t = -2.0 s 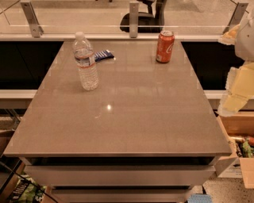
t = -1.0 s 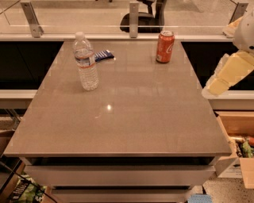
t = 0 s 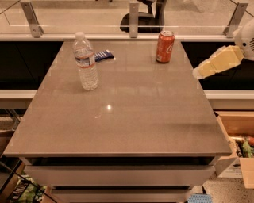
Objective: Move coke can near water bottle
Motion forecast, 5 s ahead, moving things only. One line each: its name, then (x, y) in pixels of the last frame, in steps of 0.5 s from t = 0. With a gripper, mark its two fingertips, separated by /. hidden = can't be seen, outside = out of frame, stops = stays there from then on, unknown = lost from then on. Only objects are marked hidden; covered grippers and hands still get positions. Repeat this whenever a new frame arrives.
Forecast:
white robot gripper with yellow fingers: (196, 74)/(234, 34) (192, 66)/(233, 34) (189, 65)/(230, 30) (181, 62)/(222, 32) (172, 58)/(214, 33) (166, 55)/(207, 35) (164, 54)/(202, 39) (163, 51)/(201, 36) (164, 49)/(199, 33) (162, 48)/(195, 33) (160, 46)/(191, 33)

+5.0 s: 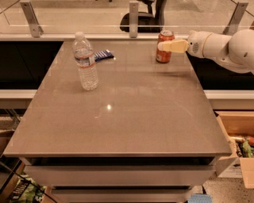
red coke can: (165, 47) (165, 47) (165, 47) (164, 46) (164, 45) (163, 45) (166, 42) (164, 40) (163, 38) (155, 43) (146, 51)
white robot gripper with yellow fingers: (160, 46)/(191, 33) (157, 44)/(185, 31) (158, 41)/(175, 32) (159, 39)/(169, 32) (158, 38)/(169, 32) (157, 38)/(168, 31) (160, 34)/(171, 28) (159, 33)/(169, 25) (157, 31)/(167, 23) (149, 36)/(160, 26) (140, 45)/(151, 34)

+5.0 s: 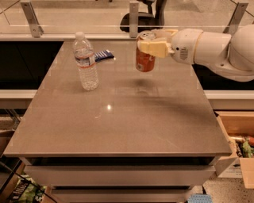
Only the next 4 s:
red coke can: (146, 51) (136, 59) (128, 64) (122, 67) (119, 69) (115, 75) (113, 77) stops
white robot gripper with yellow fingers: (140, 45)/(151, 34) (129, 53)/(141, 42) (120, 58)/(132, 46) (114, 62)/(126, 49) (111, 64)/(123, 52) (108, 70)/(119, 57) (105, 72)/(116, 59) stops

